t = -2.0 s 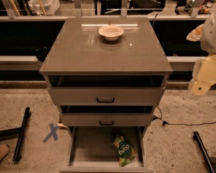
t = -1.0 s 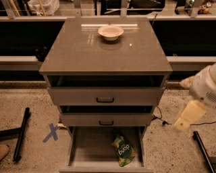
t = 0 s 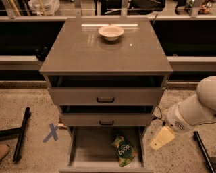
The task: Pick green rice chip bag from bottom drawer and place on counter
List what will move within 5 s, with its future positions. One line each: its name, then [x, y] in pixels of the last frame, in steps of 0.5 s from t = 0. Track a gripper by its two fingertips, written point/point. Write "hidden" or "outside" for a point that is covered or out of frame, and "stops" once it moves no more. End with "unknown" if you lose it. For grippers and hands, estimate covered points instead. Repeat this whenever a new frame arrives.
robot gripper with yellow fingers: [150, 149]/[163, 113] [136, 159]/[149, 130] [131, 162]/[144, 135] [128, 163]/[140, 137] [122, 165]/[134, 142] [121, 165]/[132, 142] [119, 165]/[130, 141] [115, 162]/[126, 139] [113, 160]/[123, 138] [111, 158]/[121, 137] [110, 155]/[119, 138]

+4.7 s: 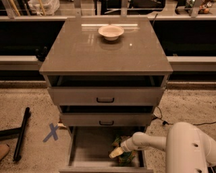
green rice chip bag: [124, 150] [123, 151] [122, 151] [123, 151] [126, 150] [129, 150] [130, 146] [133, 137] [137, 128] [143, 119] [155, 106]
robot gripper with yellow fingers: [110, 157]/[120, 137] [110, 153]/[118, 139] [111, 150]/[115, 141] [117, 148]/[121, 141] [125, 147]/[128, 141] [128, 147]/[131, 140] [130, 144]/[132, 136] [134, 136]/[136, 127] [137, 127]/[139, 118] [143, 119]/[146, 109] [156, 107]/[158, 97]

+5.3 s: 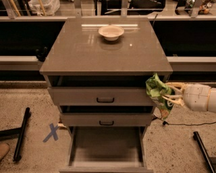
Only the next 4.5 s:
green rice chip bag: [160, 95] [161, 89] [164, 69] [154, 56] [142, 50] [132, 46] [127, 47] [126, 48] [125, 50] [125, 51]
robot gripper with yellow fingers: [162, 97]/[164, 85] [163, 90]/[165, 78] [165, 72]/[167, 58] [156, 58]/[157, 44] [143, 50]/[143, 36] [131, 45]/[132, 32] [124, 44]/[125, 31] [124, 47]/[125, 29] [129, 55]/[130, 20] [132, 60]/[133, 14]

